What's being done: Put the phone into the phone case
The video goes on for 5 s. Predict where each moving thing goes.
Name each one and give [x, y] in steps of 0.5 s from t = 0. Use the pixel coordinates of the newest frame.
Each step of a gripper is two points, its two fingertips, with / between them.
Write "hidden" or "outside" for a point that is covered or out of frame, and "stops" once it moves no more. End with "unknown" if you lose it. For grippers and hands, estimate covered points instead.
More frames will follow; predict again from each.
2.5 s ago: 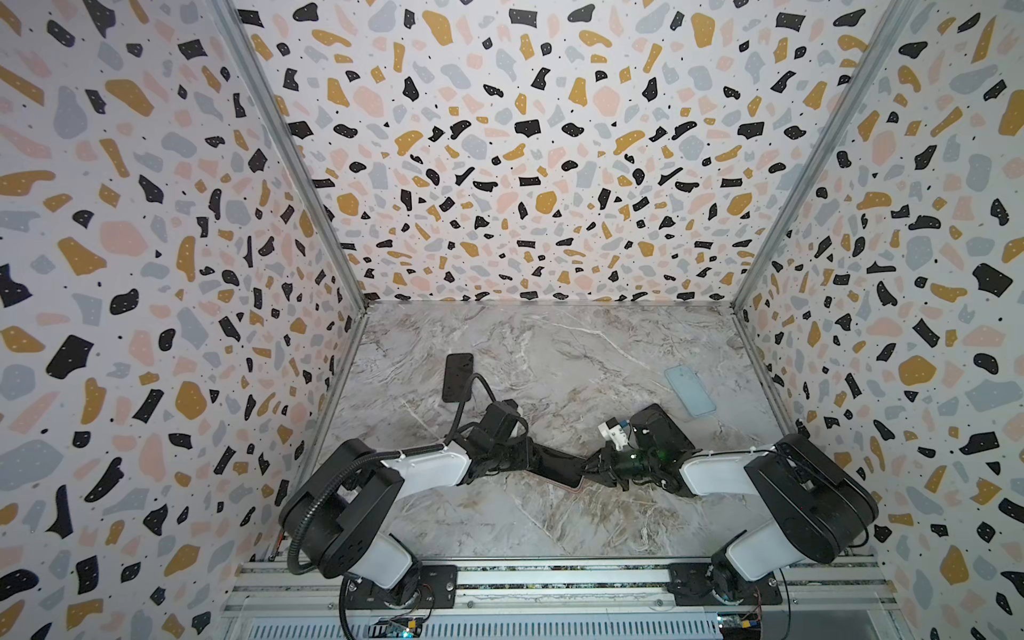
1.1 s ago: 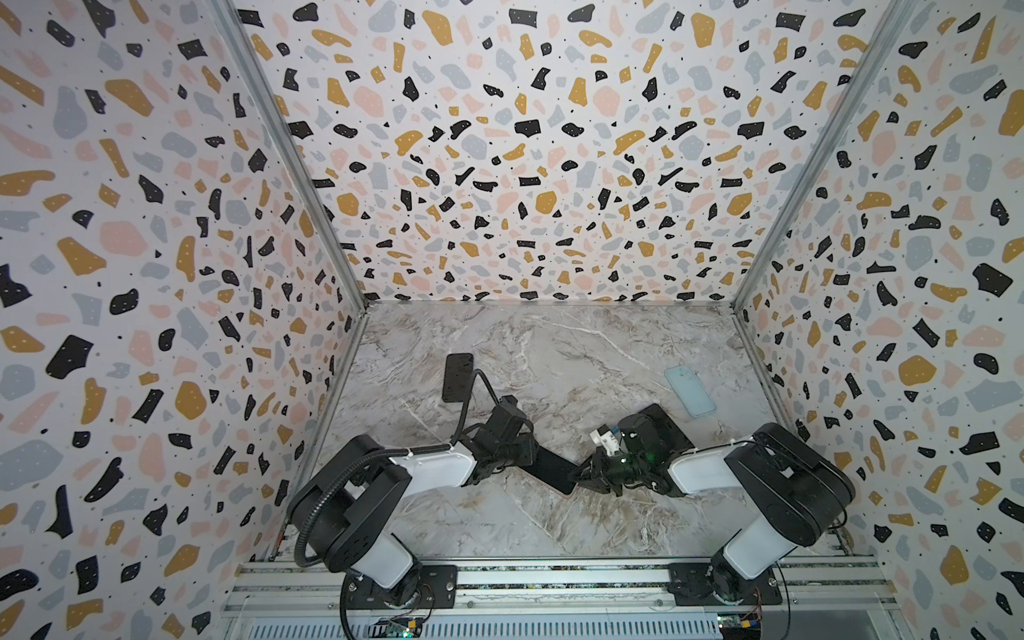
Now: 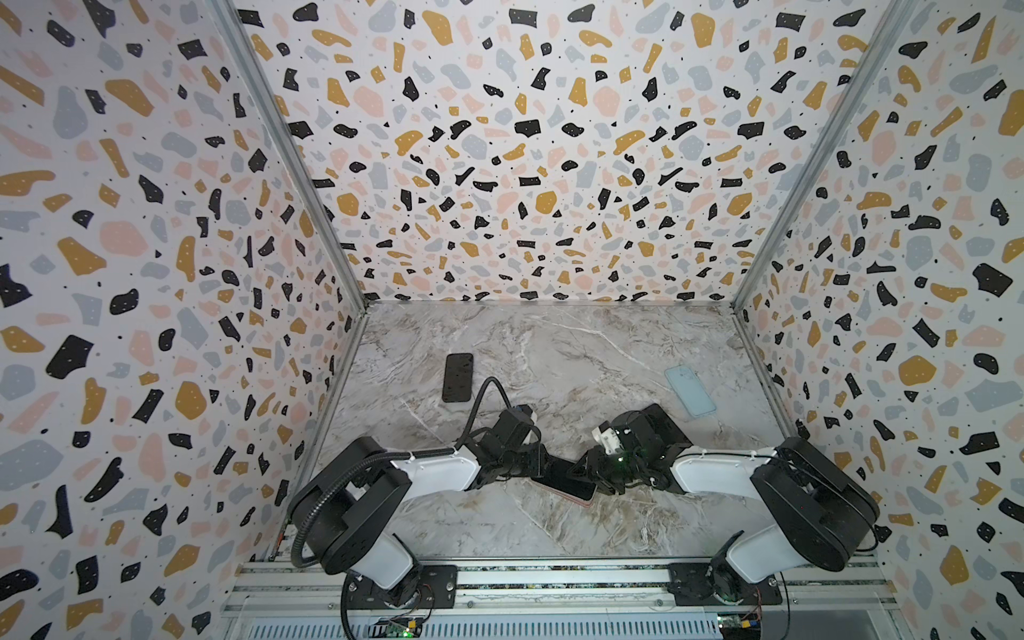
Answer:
left gripper: [542, 474]/[547, 456] [544, 475]/[549, 458] [544, 475]/[549, 458] [551, 484]/[556, 466] [554, 494]/[559, 476] [540, 489]/[544, 471] stops
right gripper: [579, 464]/[584, 477] [586, 461]/[592, 474] [590, 462]/[602, 474] [591, 456]/[604, 470] [592, 453]/[606, 468] [604, 461]/[617, 475] [609, 490]/[622, 501] [601, 496]/[612, 506] [600, 490]/[608, 502] stops

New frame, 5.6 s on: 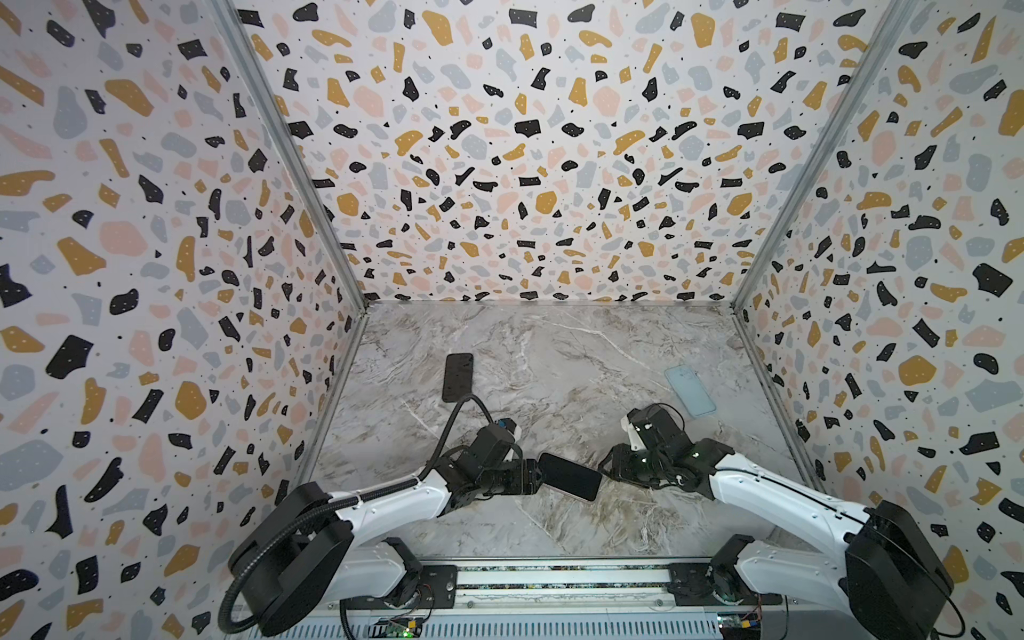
left gripper: [538, 491]/[541, 474] [556, 505]/[560, 487] [560, 496]/[563, 477] [566, 471]/[568, 453] [565, 478]/[566, 462] [563, 502]/[565, 486] [569, 495]/[569, 479] stops
right gripper: [598, 467]/[611, 478] [588, 460]/[600, 474] [586, 467]/[597, 483] [591, 471]/[600, 488] stops

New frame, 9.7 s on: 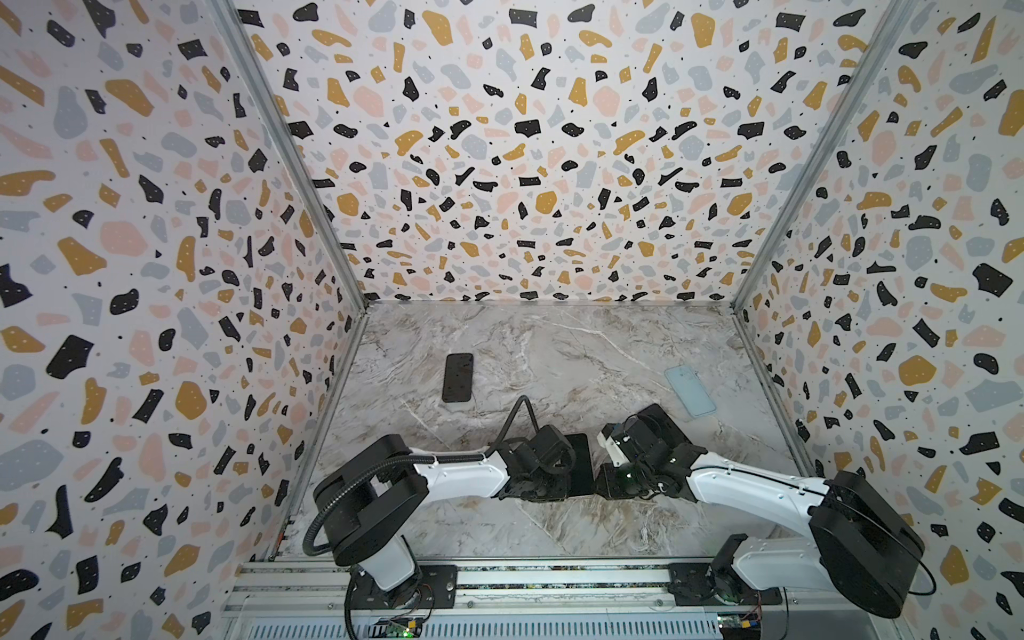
left gripper: [568, 496]/[570, 480] [568, 496]/[570, 480] [568, 496]/[570, 480] [570, 496]/[572, 480] [575, 495]/[576, 479] [577, 486]/[580, 471] [569, 480]/[586, 473] [564, 473]/[593, 473] [562, 470]/[598, 473] stops
right gripper: [595, 480]/[602, 496] [594, 482]/[602, 496] [593, 482]/[601, 496] [590, 478]/[598, 494] [588, 472]/[596, 490] [595, 479]/[603, 495] [594, 483]/[605, 499] [603, 473]/[615, 491] [615, 461]/[627, 481] stops

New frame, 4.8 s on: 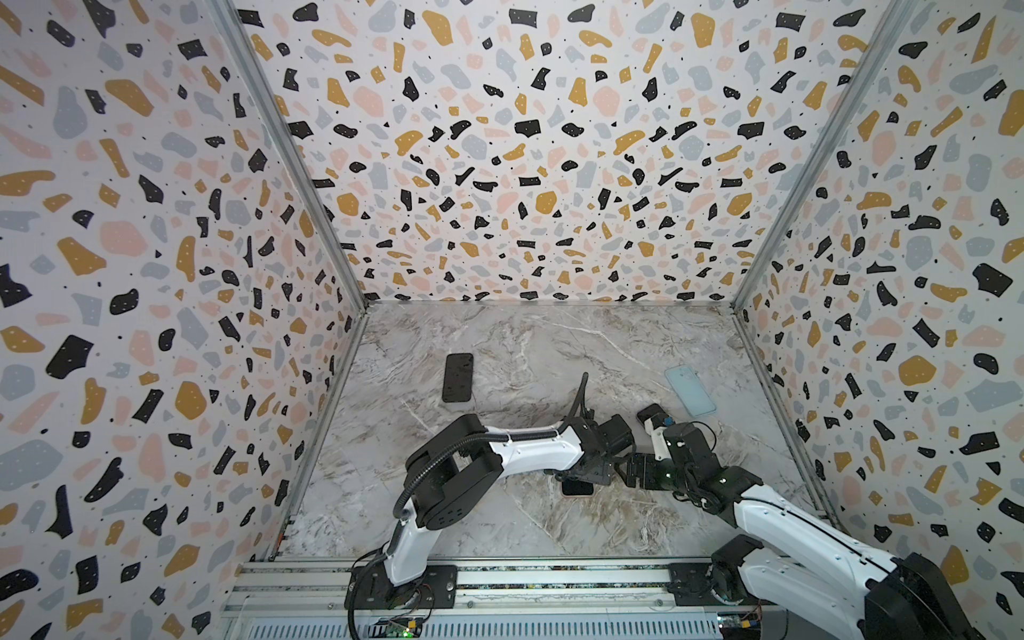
black phone: [578, 464] [578, 464] [570, 461] [541, 425] [514, 386] [502, 375] stops
pink phone case: [578, 466] [578, 466] [570, 462] [541, 427] [514, 388] [502, 376] stops
left gripper: [562, 475]/[598, 480] [562, 475]/[595, 480] [554, 472]/[587, 475] [526, 435]/[559, 437] [501, 392]/[531, 394] [489, 381]/[518, 382] [487, 381]/[517, 382] [505, 395]/[529, 389] [529, 412]/[545, 398] [552, 430]/[560, 406] [563, 432]/[568, 405]
right gripper: [614, 464]/[627, 485] [611, 464]/[626, 485] [610, 464]/[626, 485] [608, 464]/[625, 484] [606, 462]/[623, 482] [605, 459]/[622, 480] [605, 458]/[622, 479] [618, 437]/[631, 457] [635, 412]/[642, 429] [651, 386]/[652, 402] [669, 381]/[669, 397]

